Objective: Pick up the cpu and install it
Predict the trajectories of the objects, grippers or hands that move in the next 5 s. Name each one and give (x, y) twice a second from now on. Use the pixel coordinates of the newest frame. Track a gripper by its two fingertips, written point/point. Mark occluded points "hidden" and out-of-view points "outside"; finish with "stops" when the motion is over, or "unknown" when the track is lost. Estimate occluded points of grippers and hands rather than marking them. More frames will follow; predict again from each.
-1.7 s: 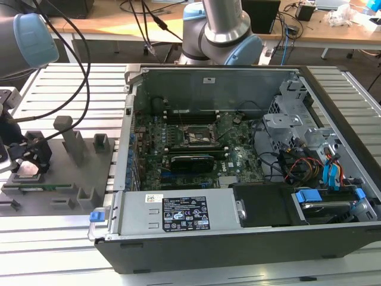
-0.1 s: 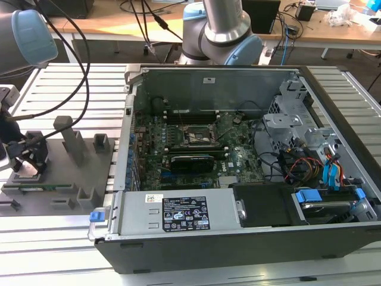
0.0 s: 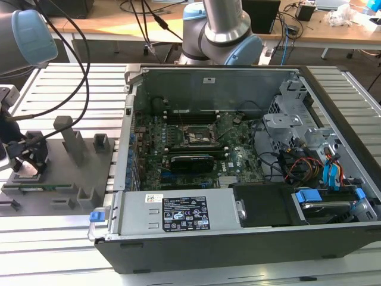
silver square CPU: (27, 169) (26, 168) (24, 164) (20, 160) (16, 155) (13, 150) (8, 145) (4, 140) (1, 136) (0, 133) hidden
gripper: (42, 170)/(22, 170) (41, 169)/(22, 169) (38, 165)/(18, 165) (34, 160)/(13, 160) (30, 154)/(9, 154) (26, 149)/(4, 149) (24, 145)/(1, 145) (20, 140)/outside (17, 136)/outside (13, 131)/outside (10, 126)/outside

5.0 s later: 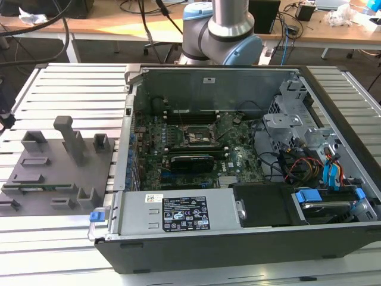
gripper: (10, 126)/outside (3, 116)/outside outside outside outside outside outside outside outside outside (6, 93)/outside

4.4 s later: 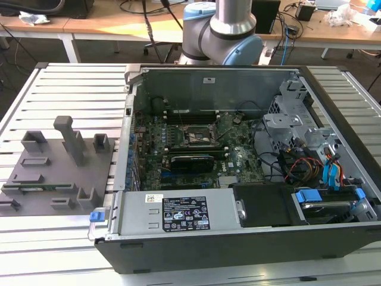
silver square CPU: hidden hidden hidden hidden (5, 90) (11, 90) (18, 90) (24, 90) (32, 90) (39, 90) (44, 90)
gripper: outside (4, 93)/outside (11, 93)/outside (18, 93)/outside (25, 93)/outside (31, 93)/(3, 92) (38, 93)/(10, 92) (45, 93)/(18, 92) (53, 93)/(26, 92) (59, 93)/(32, 92) (64, 93)/(37, 92)

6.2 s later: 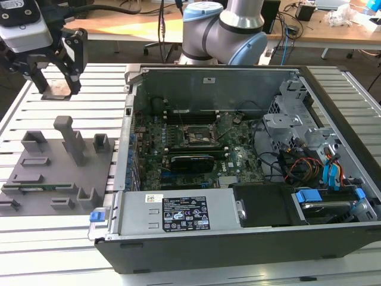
silver square CPU: (57, 90) (68, 90) (77, 90) (87, 90) (96, 90) (106, 90) (116, 90) (126, 90) (137, 90) (148, 89) (162, 89)
gripper: (78, 93)/(51, 92) (86, 93)/(60, 92) (94, 93)/(67, 92) (105, 93)/(78, 92) (113, 93)/(87, 92) (123, 93)/(97, 92) (132, 93)/(105, 92) (142, 93)/(116, 92) (151, 93)/(125, 92) (163, 93)/(137, 92) (177, 93)/(152, 92)

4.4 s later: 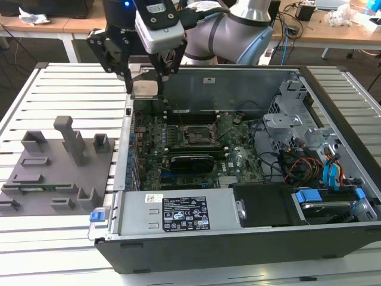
silver square CPU: (145, 89) (159, 89) (173, 89) (187, 89) (200, 89) (209, 89) (213, 91) (211, 96) (210, 100) (209, 104) (208, 108)
gripper: (161, 93)/(135, 92) (175, 93)/(149, 92) (188, 93)/(162, 92) (203, 93)/(178, 92) (214, 93)/(189, 92) (225, 93)/(199, 92) (225, 93)/(200, 93) (222, 98)/(198, 98) (221, 104)/(197, 103) (219, 108)/(196, 108) (219, 111)/(195, 110)

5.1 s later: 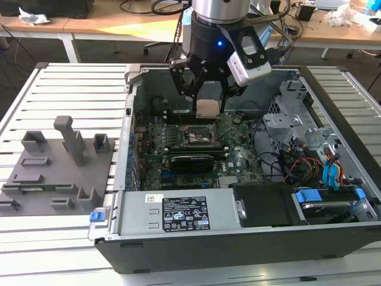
silver square CPU: (208, 108) (207, 111) (207, 115) (206, 119) (205, 118) (203, 117) (202, 116) (201, 115) (199, 117) stops
gripper: (219, 111)/(195, 110) (218, 114)/(195, 114) (217, 117)/(195, 117) (216, 122)/(194, 122) (216, 125)/(194, 125) (214, 127)/(193, 126) (212, 121)/(191, 121) (210, 116)/(190, 116) (208, 118)/(189, 118) stops

